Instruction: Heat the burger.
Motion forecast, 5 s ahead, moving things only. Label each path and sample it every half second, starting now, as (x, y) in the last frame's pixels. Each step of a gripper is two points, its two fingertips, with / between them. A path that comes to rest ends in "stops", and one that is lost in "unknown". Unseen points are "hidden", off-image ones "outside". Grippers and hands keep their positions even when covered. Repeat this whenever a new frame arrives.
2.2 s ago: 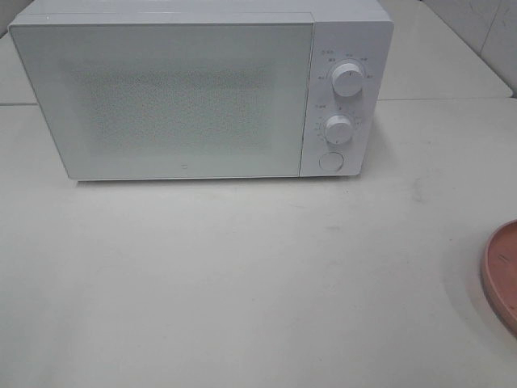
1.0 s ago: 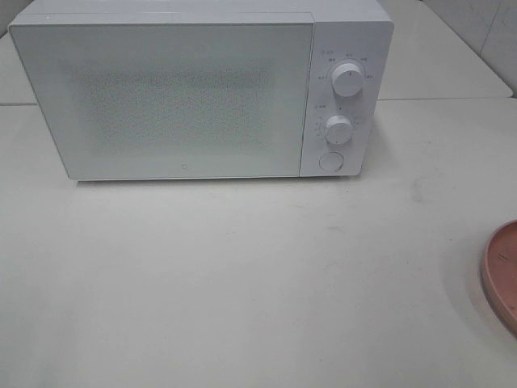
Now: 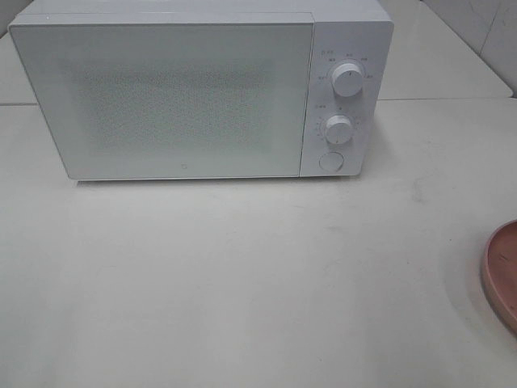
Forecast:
black robot gripper: outside outside (475, 81)/(482, 78) (431, 105)/(439, 104) (382, 140)/(390, 140) (351, 174)/(359, 173) (351, 168)/(359, 167) (369, 168)/(374, 172) (371, 190)/(373, 198) (363, 204)/(365, 211) (344, 183)/(346, 190)

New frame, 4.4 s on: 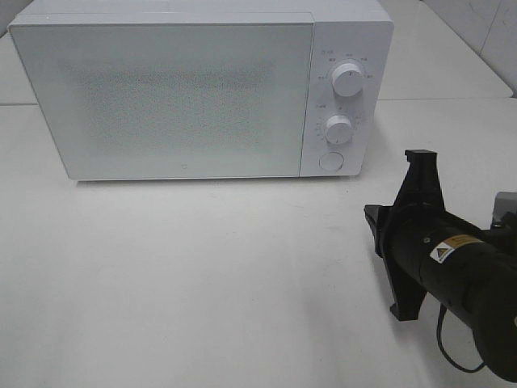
white microwave door: (170, 101) (170, 101) (170, 101) (170, 101) (170, 101) (170, 102) (164, 118) (134, 154) (103, 175) (99, 178) (99, 178)
black robot gripper: (367, 208)/(368, 216) (348, 187)/(350, 194) (335, 172)/(337, 178) (331, 164)/(332, 170) (327, 158)/(327, 164) (325, 158)/(326, 163) (326, 155)/(326, 161) (326, 161)/(326, 167) (326, 170)/(326, 177) (340, 187)/(342, 192) (353, 222)/(358, 225)

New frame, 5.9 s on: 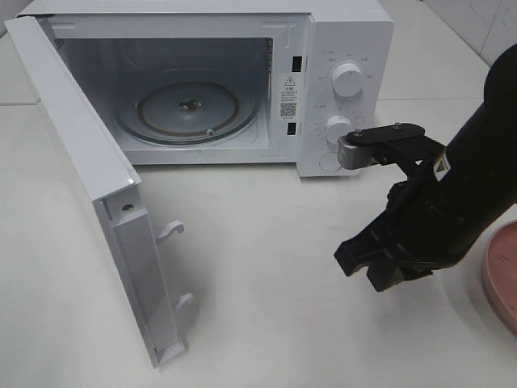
black robot gripper: (377, 287)/(387, 284) (461, 284)/(471, 281) (515, 269)/(515, 263) (506, 275)/(515, 267) (488, 301)/(515, 286) (472, 314)/(515, 296) (463, 318)/(513, 297) (481, 314)/(504, 300) (497, 303)/(505, 293) (507, 292)/(511, 282) (515, 281)/(515, 272)

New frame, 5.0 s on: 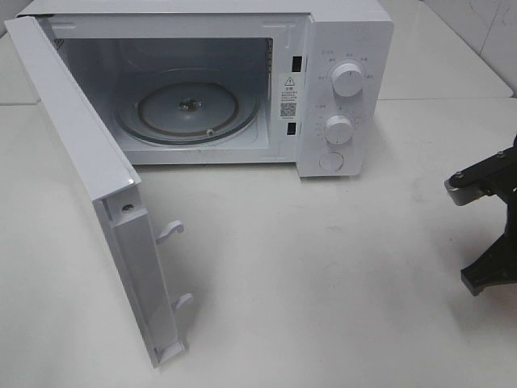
pink plate: hidden hidden hidden hidden (456, 213) (406, 209) (356, 206) (330, 203) (314, 184) (295, 182) (279, 187)
burger: hidden hidden hidden hidden (450, 184) (381, 177) (318, 171) (291, 170) (276, 153) (258, 155) (246, 163)
black robot gripper: (515, 281)/(515, 272) (515, 272)/(515, 262) (515, 260)/(515, 248) (505, 240)/(506, 226) (486, 217)/(487, 202) (445, 203)/(447, 187) (394, 192)/(393, 176) (373, 187)/(370, 170) (357, 161)/(355, 145) (347, 151)/(343, 137) (337, 151)/(334, 136)

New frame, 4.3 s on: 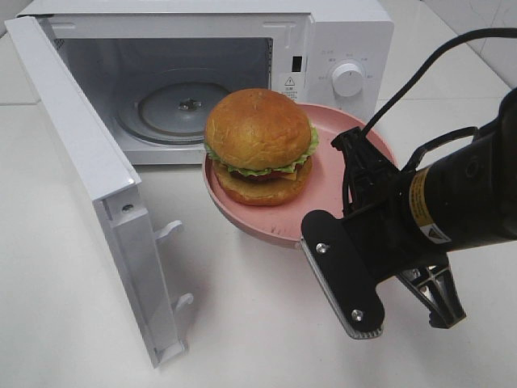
pink plate: (300, 175) (288, 192) (267, 181) (246, 170) (226, 159) (208, 151) (191, 142) (184, 132) (180, 122) (175, 111) (175, 107)
burger: (260, 146) (254, 167) (234, 157) (214, 147) (196, 137) (179, 130) (163, 123) (157, 111) (154, 98) (151, 84) (149, 86)
black robot gripper: (347, 149)/(343, 134) (347, 155)/(343, 141) (323, 145)/(321, 130) (300, 134)/(298, 120) (277, 124)/(275, 110) (253, 116)/(250, 103) (229, 108)/(226, 96) (218, 101)/(216, 90) (211, 95)/(209, 83) (203, 88)/(202, 77) (201, 86)/(199, 76)

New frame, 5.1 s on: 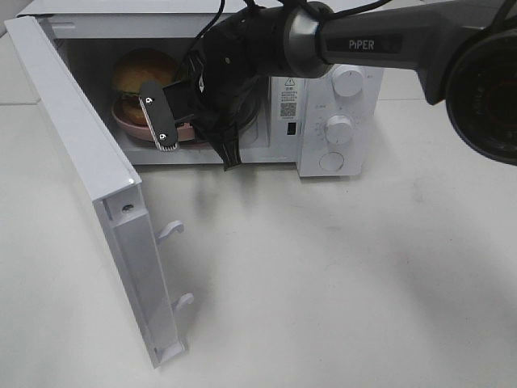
black robot gripper: (200, 86)/(199, 76) (203, 112)/(200, 69) (228, 154)/(222, 62) (265, 165)/(264, 72) (302, 176)/(305, 81) (366, 169)/(402, 163) (455, 178)/(486, 202) outside outside outside outside

